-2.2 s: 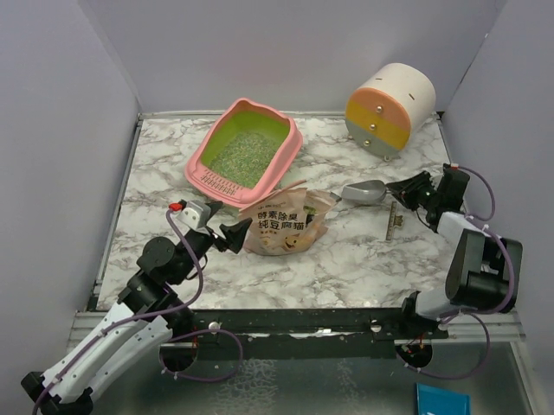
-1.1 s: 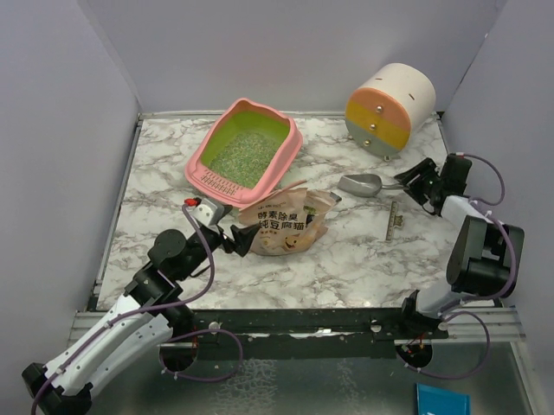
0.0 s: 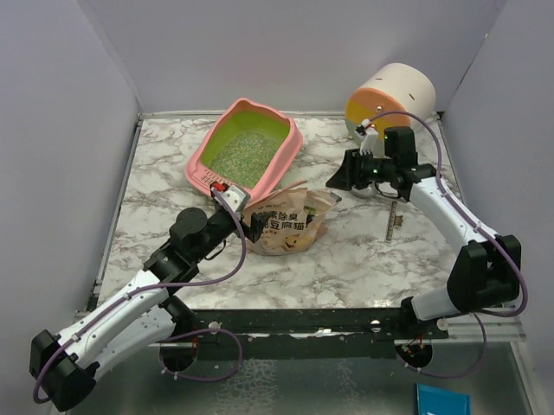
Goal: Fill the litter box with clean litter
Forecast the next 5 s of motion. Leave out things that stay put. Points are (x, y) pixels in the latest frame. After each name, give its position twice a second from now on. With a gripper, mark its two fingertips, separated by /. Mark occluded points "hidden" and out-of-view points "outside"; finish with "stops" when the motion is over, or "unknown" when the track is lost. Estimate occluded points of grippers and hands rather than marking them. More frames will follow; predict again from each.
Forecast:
robot's left gripper: (246, 192)/(271, 213) (252, 195)/(274, 215) (256, 195)/(276, 213) (265, 203)/(265, 204) (255, 203)/(255, 203) (253, 205)/(253, 206) (251, 206)/(252, 206) (251, 206)/(252, 206) (257, 202)/(257, 203) (257, 214)/(257, 214) (256, 213)/(257, 214)
robot's right gripper: (326, 184)/(335, 182) (322, 199)/(331, 195) (327, 198)/(334, 194) (337, 192)/(338, 192) (333, 207)/(345, 199) (310, 209)/(320, 194) (320, 205)/(319, 190) (318, 203)/(315, 196) (324, 210)/(324, 209) (330, 219)/(330, 218) (329, 216)/(329, 215)

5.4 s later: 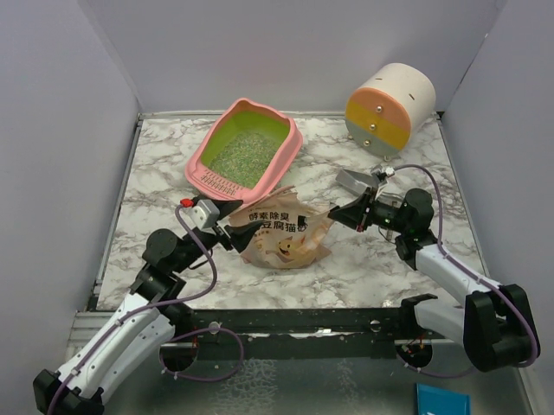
robot's left gripper: (245, 201)/(262, 220) (255, 204)/(262, 211) (262, 198)/(262, 198) (256, 158)/(266, 171) (266, 183)/(272, 202) (273, 188)/(277, 205) (276, 193)/(276, 194) (267, 181)/(267, 182) (270, 202)/(270, 202) (268, 198)/(275, 210) (286, 184)/(292, 201)
robot's right gripper: (330, 212)/(330, 212) (330, 211)/(331, 210) (345, 200)/(346, 199) (346, 187)/(352, 182) (333, 208)/(336, 194) (326, 217)/(326, 202) (324, 216)/(324, 206) (329, 209)/(329, 208) (328, 213)/(329, 213) (334, 217)/(334, 217) (336, 218)/(337, 218)

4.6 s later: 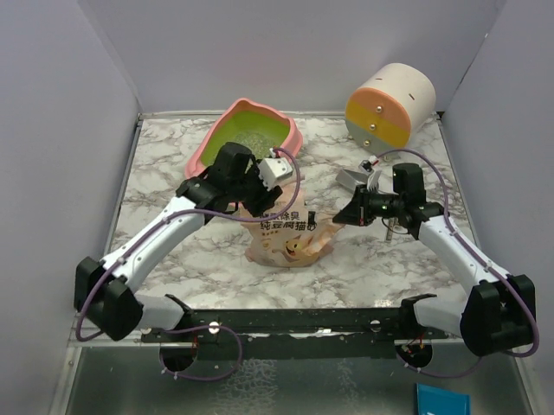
tan cat litter bag: (288, 229) (290, 230) (291, 233) (292, 235) (292, 237) (293, 240) (293, 242) (293, 242) (291, 241) (288, 240) (287, 240)
robot's left gripper: (266, 190)/(274, 204) (291, 191)/(296, 209) (298, 215)/(300, 237) (297, 206)/(300, 227) (299, 222)/(299, 239) (297, 234)/(297, 237) (295, 236)/(295, 236) (287, 234)/(287, 234) (288, 232)/(288, 232) stops
robot's right gripper: (334, 218)/(335, 218) (336, 218)/(337, 218) (337, 219)/(338, 218) (338, 219)/(338, 219) (334, 222)/(342, 218) (334, 218)/(339, 216) (334, 223)/(334, 223) (346, 229)/(346, 230) (345, 208)/(351, 198) (328, 229)/(336, 215) (316, 240)/(323, 226)

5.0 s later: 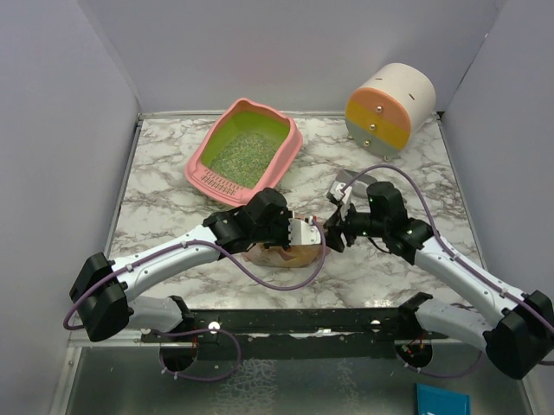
long metal bag clip: hidden hidden hidden hidden hidden hidden (393, 221) (393, 221) (390, 219) (387, 217) (382, 204)
robot's left gripper: (291, 231)/(291, 232) (298, 222)/(298, 232) (306, 231)/(306, 239) (305, 222)/(306, 235) (306, 226)/(306, 232) (305, 229)/(305, 230) (311, 204)/(315, 214) (305, 199)/(311, 207) (303, 203)/(309, 210) (302, 204)/(307, 211) (309, 199)/(319, 209)
robot's right gripper: (316, 240)/(323, 226) (317, 231)/(318, 229) (318, 229)/(318, 228) (320, 231)/(321, 229) (321, 232)/(321, 230) (321, 214)/(327, 209) (337, 178)/(363, 178) (384, 201)/(402, 212) (394, 213)/(407, 225) (395, 216)/(396, 217) (388, 205)/(389, 206)

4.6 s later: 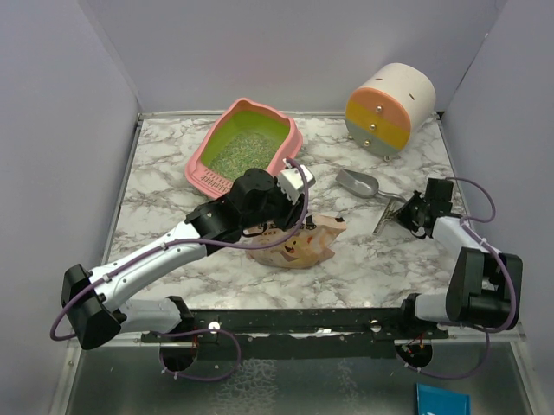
long metal bag clip: (386, 216) (371, 203) (327, 208) (317, 215) (315, 217) (313, 220) (312, 221) (312, 220) (321, 205) (323, 207) (323, 215)
robot's left gripper: (302, 204)/(308, 211) (315, 188)/(325, 198) (282, 182)/(289, 189) (295, 188)/(297, 196) (299, 195)/(301, 201) (299, 200)/(299, 201) (299, 203)/(299, 204) (300, 201)/(300, 202) (282, 186)/(288, 194) (258, 198)/(267, 213) (268, 207)/(275, 223)
robot's right gripper: (391, 216)/(392, 217) (383, 197)/(384, 197) (337, 203)/(337, 202) (326, 212)/(326, 211) (321, 213)/(321, 211) (321, 211)/(321, 209) (322, 214)/(323, 203) (319, 214)/(319, 206) (324, 204)/(325, 202) (328, 205)/(329, 203) (330, 213)/(330, 210)

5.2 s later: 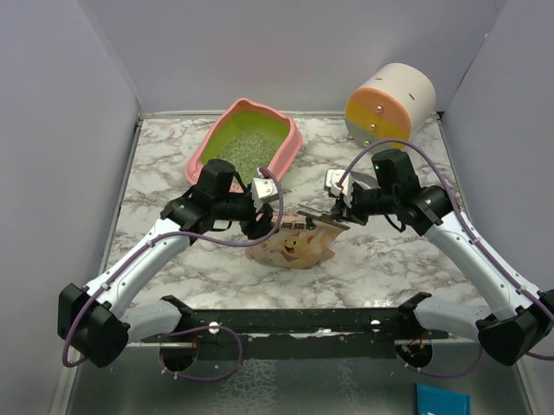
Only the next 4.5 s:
long metal bag clip: (324, 217) (318, 221) (314, 225) (311, 230) (308, 235) (307, 230) stops
robot's left gripper: (274, 212)/(279, 229) (272, 208)/(278, 225) (279, 220)/(279, 220) (278, 226)/(278, 227) (281, 229)/(281, 229) (281, 212)/(284, 221) (256, 165)/(266, 173) (193, 139)/(203, 139) (188, 172)/(197, 168) (185, 176)/(195, 169)
robot's right gripper: (330, 214)/(330, 212) (326, 220)/(326, 218) (320, 222)/(320, 219) (316, 225)/(315, 222) (313, 232)/(312, 230) (314, 236)/(315, 222) (316, 199)/(328, 180) (368, 153)/(387, 149) (362, 165)/(377, 164) (363, 166)/(377, 166)

